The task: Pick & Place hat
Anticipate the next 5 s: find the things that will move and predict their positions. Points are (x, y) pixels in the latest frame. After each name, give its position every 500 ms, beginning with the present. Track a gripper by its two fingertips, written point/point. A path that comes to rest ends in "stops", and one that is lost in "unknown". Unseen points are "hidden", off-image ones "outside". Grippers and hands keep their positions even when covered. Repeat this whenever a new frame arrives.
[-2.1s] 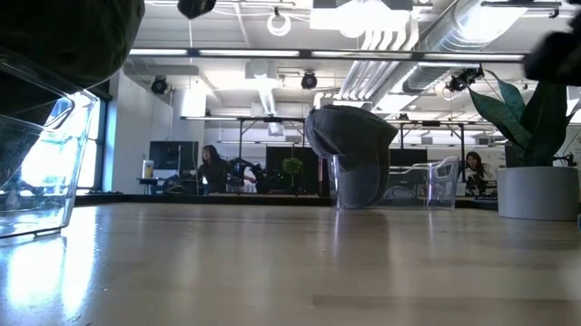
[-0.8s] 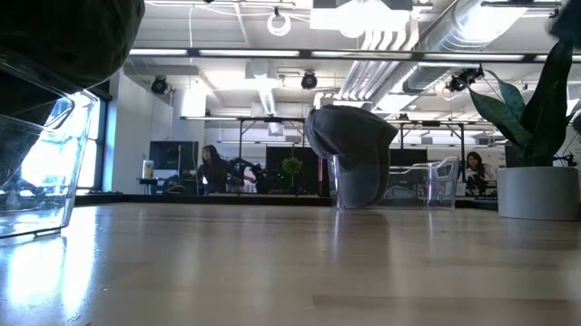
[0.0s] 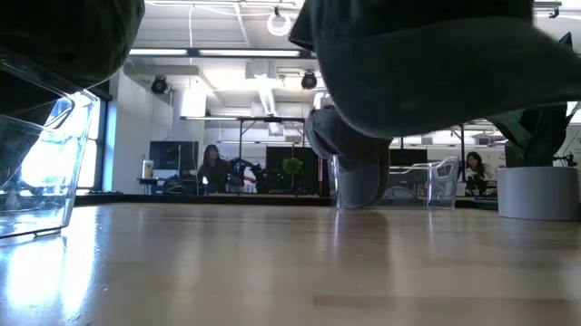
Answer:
grey-green baseball cap: (431, 47) (436, 14) (458, 9) hidden hidden hidden hidden hidden hidden hidden hidden

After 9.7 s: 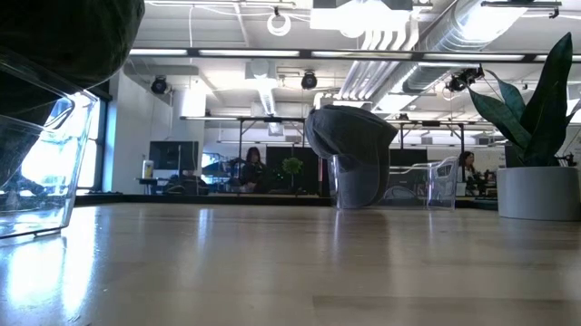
dark olive cap: (53, 56) (54, 56) (53, 56) (52, 55) (55, 56) (71, 62) stops
clear plastic bin: (38, 149) (38, 149) (38, 149) (38, 149) (39, 149) (49, 149) stops

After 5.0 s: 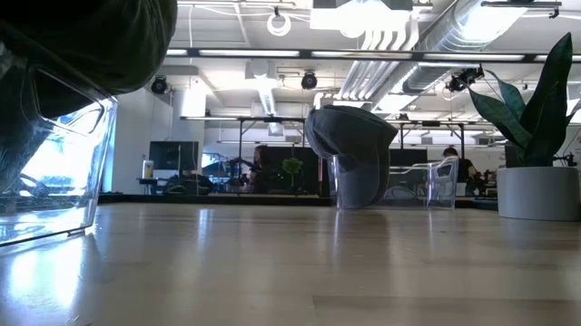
dark olive cap: (74, 62) (42, 45) stops
clear plastic bin: (52, 149) (25, 152) stops
robot's left gripper: outside outside outside outside (271, 25)/(271, 25) (244, 65)/(244, 65) (247, 53)/(247, 53) (196, 61)/(196, 61) (163, 70)/(163, 70) (156, 89)/(156, 89) (145, 73)/(145, 73)
robot's right gripper: outside outside outside outside outside (482, 9)/(482, 9) (490, 38)/(490, 38) (472, 67)/(472, 67) stops

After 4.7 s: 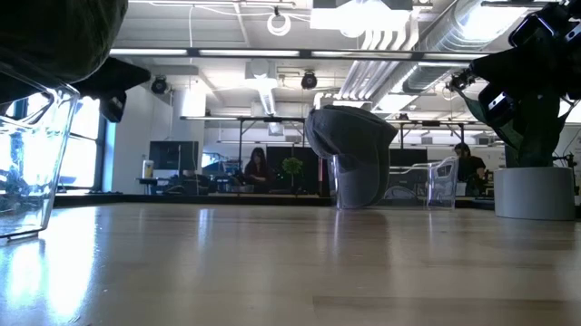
robot's left gripper: (150, 79)/(150, 79) (135, 71)/(135, 71) (133, 93)/(133, 93) (143, 85)/(143, 85) (130, 73)/(130, 73) (126, 77)/(126, 77) (142, 73)/(142, 73) (147, 80)/(147, 80) stops

